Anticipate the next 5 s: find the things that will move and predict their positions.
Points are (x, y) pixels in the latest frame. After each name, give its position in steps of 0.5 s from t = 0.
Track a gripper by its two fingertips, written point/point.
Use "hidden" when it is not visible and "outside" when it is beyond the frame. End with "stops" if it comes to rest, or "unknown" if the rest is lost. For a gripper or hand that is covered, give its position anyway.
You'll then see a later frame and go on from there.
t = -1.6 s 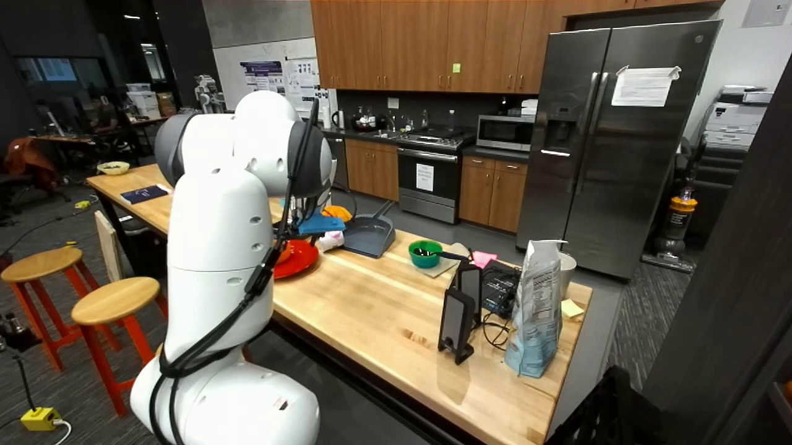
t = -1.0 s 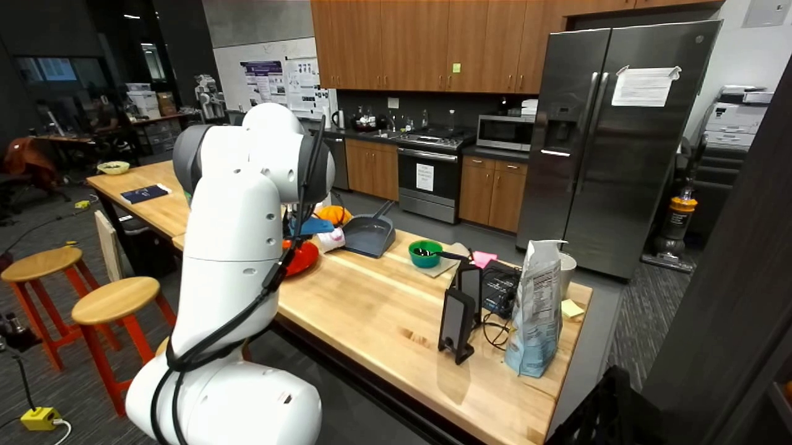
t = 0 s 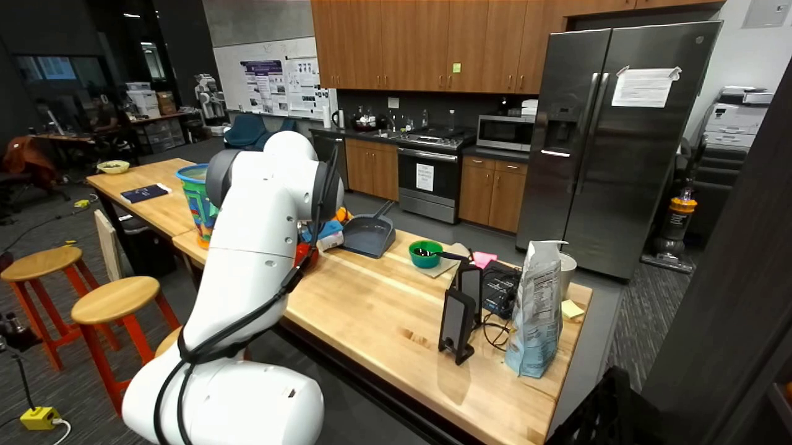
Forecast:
blue brush: (318, 230) (330, 229) (342, 228) (353, 227) (360, 227) (360, 225) (352, 224) (344, 223) (324, 228) (336, 227) (339, 228)
white plastic cup: (329, 240) (338, 237) (348, 234) (356, 232) stops
gripper: (311, 246)/(292, 255) (328, 240)/(309, 250) (348, 233)/(329, 244) (363, 229)/(343, 239) (376, 225)/(357, 235) (382, 218)/(363, 227) (382, 217)/(363, 226) (349, 217)/(328, 228) (312, 232)/(289, 243) (330, 235)/(309, 244) (328, 239)/(308, 248)

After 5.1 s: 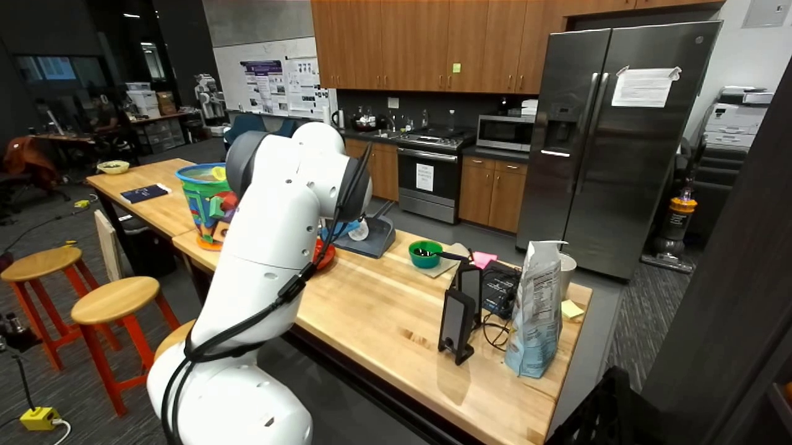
blue brush: (339, 229) (345, 226) (351, 224) stops
gripper: (326, 238)/(306, 247) (336, 231)/(318, 244) (350, 232)/(333, 246) (359, 217)/(341, 230) (363, 205)/(345, 219) (365, 210)/(349, 225) (371, 206)/(357, 221) stops

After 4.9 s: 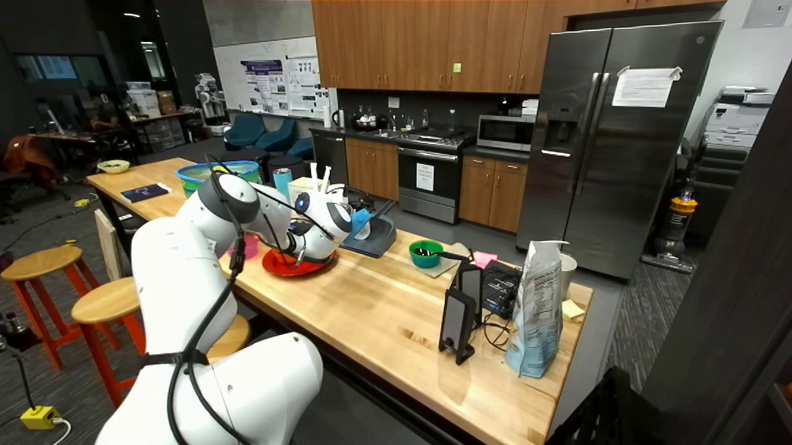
blue brush: (354, 222) (356, 221) (357, 219) (347, 226) (340, 218) (332, 208) (326, 200) (324, 198) (330, 203) (333, 198) (334, 196)
gripper: (372, 207)/(358, 223) (376, 198)/(363, 215) (377, 197)/(363, 215) (361, 214)/(349, 233) (358, 203)/(344, 223) (351, 192)/(337, 213) (341, 182)/(325, 202) (331, 182)/(311, 200) (335, 198)/(312, 213) (341, 186)/(320, 201) (339, 191)/(317, 207)

